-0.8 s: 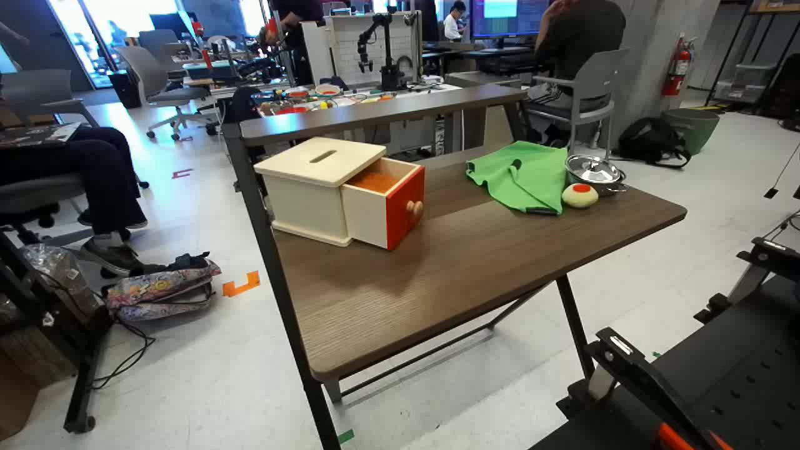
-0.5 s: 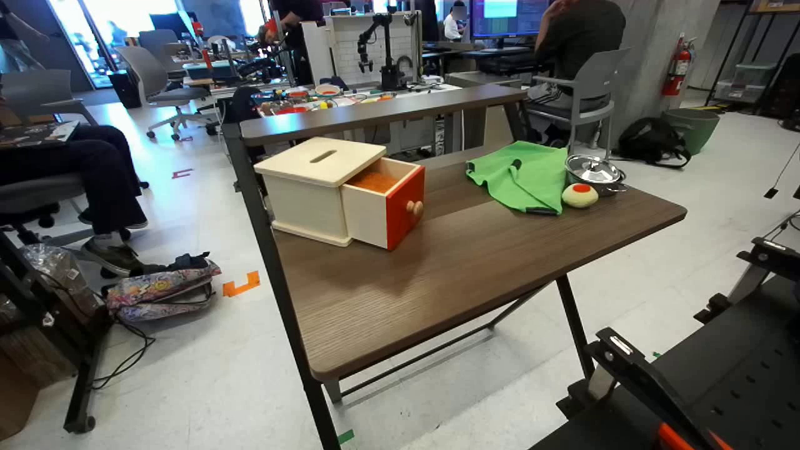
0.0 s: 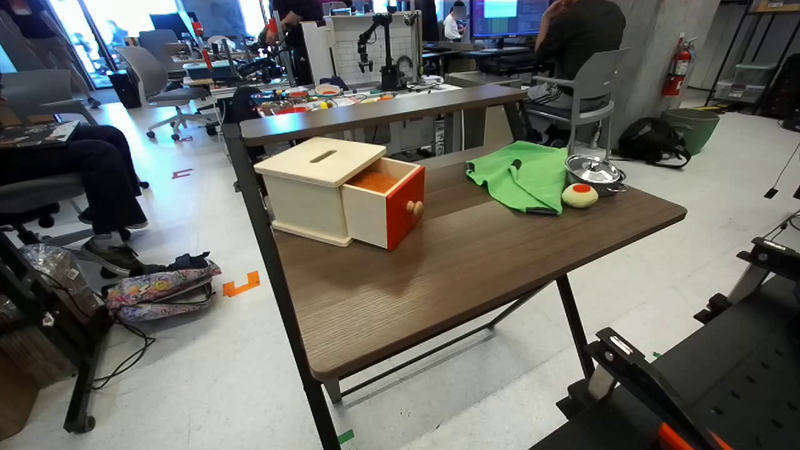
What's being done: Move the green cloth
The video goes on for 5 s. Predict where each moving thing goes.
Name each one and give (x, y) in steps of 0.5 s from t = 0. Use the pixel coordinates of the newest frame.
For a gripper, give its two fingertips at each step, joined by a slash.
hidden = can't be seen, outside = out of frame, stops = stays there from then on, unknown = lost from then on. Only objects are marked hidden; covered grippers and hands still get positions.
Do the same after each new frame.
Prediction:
gripper: outside outside outside (626, 29)/(572, 34) (608, 60)/(557, 66) (588, 64)/(538, 69) (555, 99)/(511, 104) (549, 130)/(508, 135) (553, 148)/(514, 153) (545, 163)/(507, 169) (538, 170)/(501, 175)

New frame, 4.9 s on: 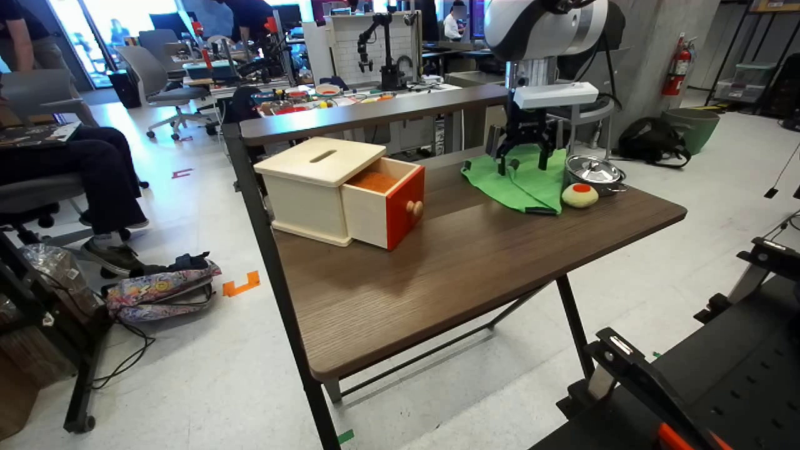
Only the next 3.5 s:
green cloth: (519, 176) (509, 183) (499, 189) (490, 194) (486, 198) (497, 203) (521, 215) (544, 234)
gripper: (540, 170)/(503, 175) (527, 173)/(490, 179) (513, 189)/(476, 197) (499, 192)/(462, 202) (497, 194)/(460, 206) (506, 198)/(469, 211) (527, 206)/(491, 221) (553, 222)/(514, 238)

